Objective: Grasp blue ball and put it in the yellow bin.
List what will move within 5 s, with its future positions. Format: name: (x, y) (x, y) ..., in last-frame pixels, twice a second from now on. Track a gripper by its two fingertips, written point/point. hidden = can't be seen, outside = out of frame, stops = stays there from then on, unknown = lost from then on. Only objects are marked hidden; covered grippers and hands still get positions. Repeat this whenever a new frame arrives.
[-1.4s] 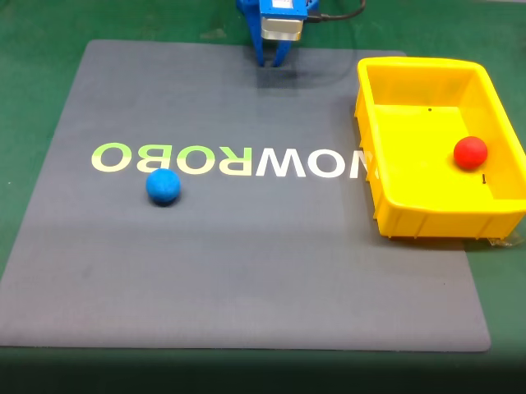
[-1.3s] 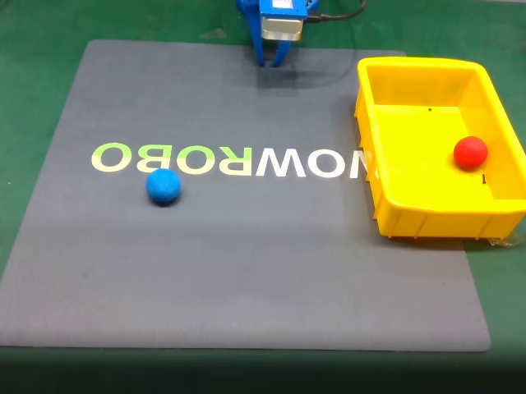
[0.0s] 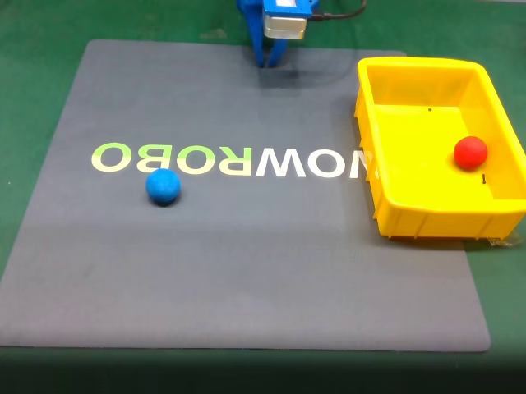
blue ball: (164, 185) (164, 185) (164, 185) (164, 185) (164, 185) (163, 185) (159, 185) (193, 137) (365, 81) (413, 91) (424, 118)
blue robot gripper: (261, 67)/(270, 67) (215, 35)/(272, 44) (159, 99)/(218, 111) (131, 147)/(192, 163) (128, 174)/(189, 191) (129, 190)/(185, 203) (139, 197)/(171, 205) (176, 155)/(206, 163) (352, 104)/(384, 104) (403, 90)/(445, 82) (415, 84)/(469, 70)

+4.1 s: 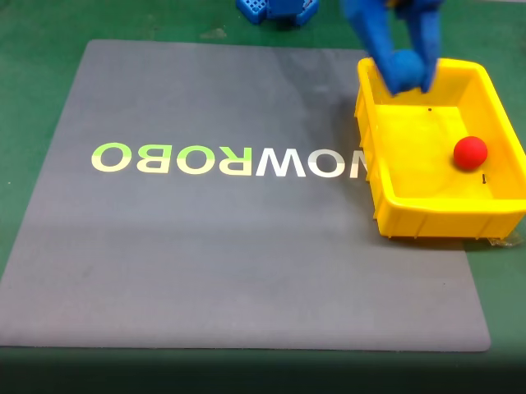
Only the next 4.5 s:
blue ball: (405, 70) (415, 96) (426, 123) (435, 144) (438, 144) stops
blue robot gripper: (394, 94)/(426, 92) (406, 89)/(450, 80) (418, 83)/(473, 68) (406, 75)/(464, 57) (302, 57)/(325, 51) (260, 54)/(269, 53) (259, 61)/(268, 61) (259, 66)/(268, 66) stops

